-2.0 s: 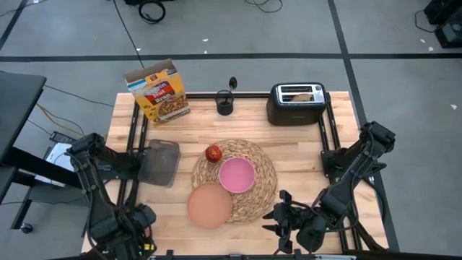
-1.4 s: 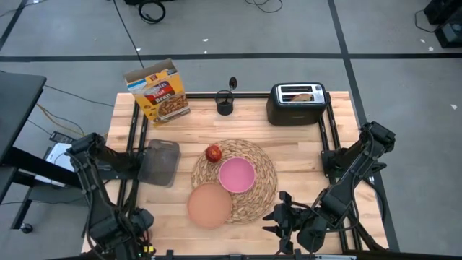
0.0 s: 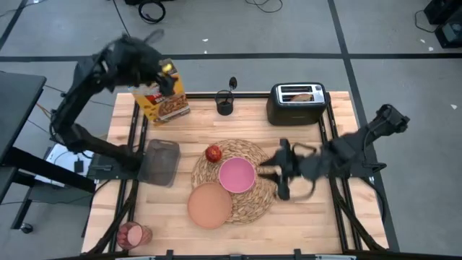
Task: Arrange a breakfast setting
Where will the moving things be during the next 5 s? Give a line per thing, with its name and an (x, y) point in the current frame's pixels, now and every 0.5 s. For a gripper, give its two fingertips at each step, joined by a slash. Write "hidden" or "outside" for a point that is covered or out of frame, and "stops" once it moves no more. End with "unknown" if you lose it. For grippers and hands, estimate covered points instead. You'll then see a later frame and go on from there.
yellow cereal box: (159, 93) (159, 93) (159, 93) (160, 93) (166, 89) (177, 98) (187, 122) (191, 130) (195, 126) (213, 100) (249, 65)
robot's left gripper: (166, 70)/(179, 79) (162, 65)/(173, 74) (158, 82)/(168, 91) (163, 90)/(164, 91) (163, 85)/(163, 85) (175, 93)/(175, 93) (178, 121)/(178, 121) (181, 126)/(181, 126) (186, 122)/(186, 123) (156, 94)/(158, 105) (163, 74)/(167, 92)
robot's right gripper: (257, 173)/(258, 164) (252, 149)/(253, 139) (257, 140)/(257, 129) (267, 128)/(268, 117) (257, 125)/(259, 112) (235, 130)/(236, 111) (224, 139)/(222, 121) (220, 147)/(218, 129) (217, 143)/(217, 134) (229, 130)/(229, 121) (258, 89)/(258, 77)

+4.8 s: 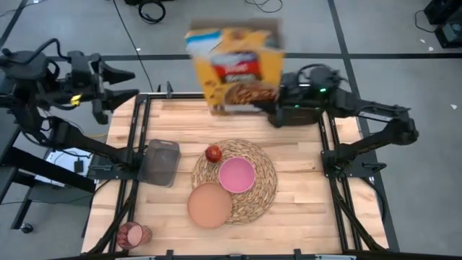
yellow cereal box: (237, 67) (265, 62) (264, 70) (260, 70) (257, 65) (258, 62) (209, 35) (222, 31) (247, 31) (252, 33) (262, 56)
robot's left gripper: (142, 77)/(144, 92) (203, 84)/(206, 104) (213, 91)/(214, 112) (215, 102)/(212, 123) (225, 91)/(227, 111) (231, 94)/(232, 105) (211, 65)/(213, 78) (236, 58)/(239, 71) (258, 66)/(260, 78) (261, 68)/(263, 83) (225, 91)/(223, 114)
robot's right gripper: (249, 100)/(249, 90) (254, 101)/(252, 89) (255, 103)/(252, 91) (255, 106)/(251, 94) (254, 99)/(251, 88) (255, 100)/(252, 86) (278, 80)/(276, 56) (269, 77)/(260, 53) (286, 75)/(274, 48) (286, 63)/(280, 48) (292, 80)/(286, 67)

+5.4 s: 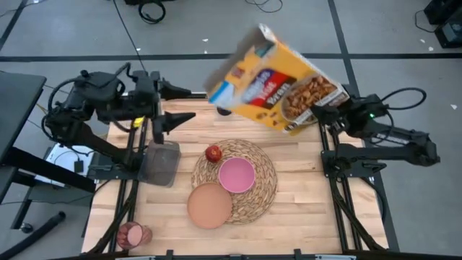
yellow cereal box: (277, 83) (290, 134) (289, 153) (285, 153) (281, 150) (280, 147) (282, 151) (279, 153) (274, 155) (270, 157) (269, 158)
robot's left gripper: (194, 94)/(197, 114) (185, 96)/(196, 108) (201, 107)/(214, 119) (204, 109)/(217, 121) (205, 109)/(217, 122) (205, 111)/(217, 124) (205, 110)/(217, 125) (202, 112)/(214, 126) (198, 114)/(210, 129) stops
robot's right gripper: (309, 104)/(303, 94) (320, 137)/(312, 128) (316, 150)/(309, 141) (309, 153)/(303, 144) (305, 150)/(300, 142) (304, 148)/(301, 141) (307, 152)/(304, 145) (302, 152)/(299, 144) (299, 153)/(295, 144) (295, 157)/(291, 147) (294, 157)/(290, 147)

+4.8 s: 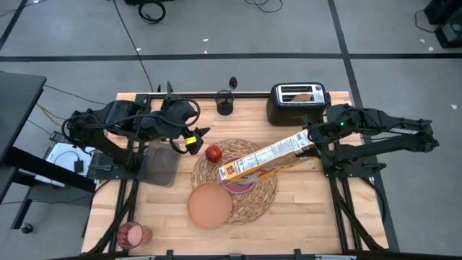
robot's right gripper: (295, 157)/(290, 147) (294, 157)/(290, 147) (295, 155)/(290, 145) (295, 155)/(291, 144) (298, 154)/(294, 144) (298, 153)/(294, 143) (300, 151)/(296, 140) (299, 149)/(296, 138) (297, 152)/(292, 141) stops

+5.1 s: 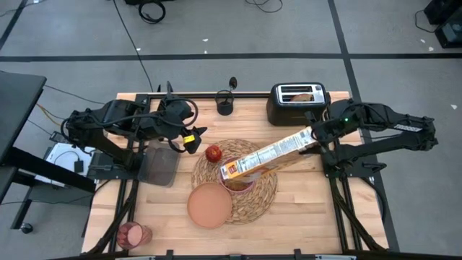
yellow cereal box: (271, 155) (266, 151) (266, 148) (267, 149) (265, 152) (263, 156) (269, 153) (275, 150) (281, 148) (286, 145) (293, 134)
robot's left gripper: (195, 115)/(207, 128) (195, 115)/(207, 128) (194, 115)/(207, 128) (192, 114)/(205, 127) (192, 115)/(204, 128) (192, 115)/(204, 128) (189, 116)/(201, 129) (189, 132)/(199, 143) (186, 132)/(197, 142) (188, 130)/(199, 140) (194, 124)/(204, 135)
robot's right gripper: (298, 154)/(294, 144) (294, 151)/(290, 141) (292, 155)/(288, 145) (291, 150)/(287, 139) (287, 152)/(283, 141) (289, 154)/(284, 144) (296, 149)/(292, 138) (303, 150)/(299, 140) (311, 150)/(306, 140) (314, 147)/(310, 137) (317, 142)/(312, 132)

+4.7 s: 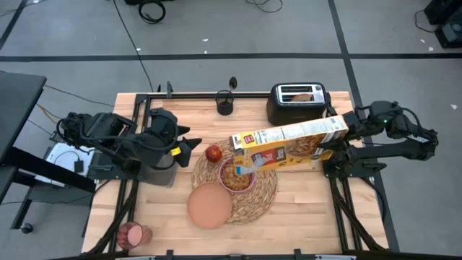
yellow cereal box: (289, 144) (296, 127) (338, 87) (403, 48) (411, 47) (373, 52) (335, 56) (302, 58) (274, 56) (246, 53) (220, 59)
robot's left gripper: (191, 130)/(201, 140) (192, 112)/(201, 123) (175, 71)/(186, 83) (222, 80)/(233, 96) (247, 90)/(257, 107) (257, 94)/(263, 114) (269, 90)/(275, 110) (271, 88)/(275, 109) (267, 73)/(272, 90) (250, 66)/(252, 74) (191, 71)/(195, 77)
robot's right gripper: (315, 146)/(310, 136) (321, 136)/(315, 126) (348, 111)/(341, 99) (421, 79)/(411, 65) (421, 79)/(410, 64) (382, 84)/(373, 69) (339, 94)/(332, 80) (317, 95)/(311, 82) (309, 91)/(305, 77) (294, 100)/(291, 79) (292, 119)/(288, 98)

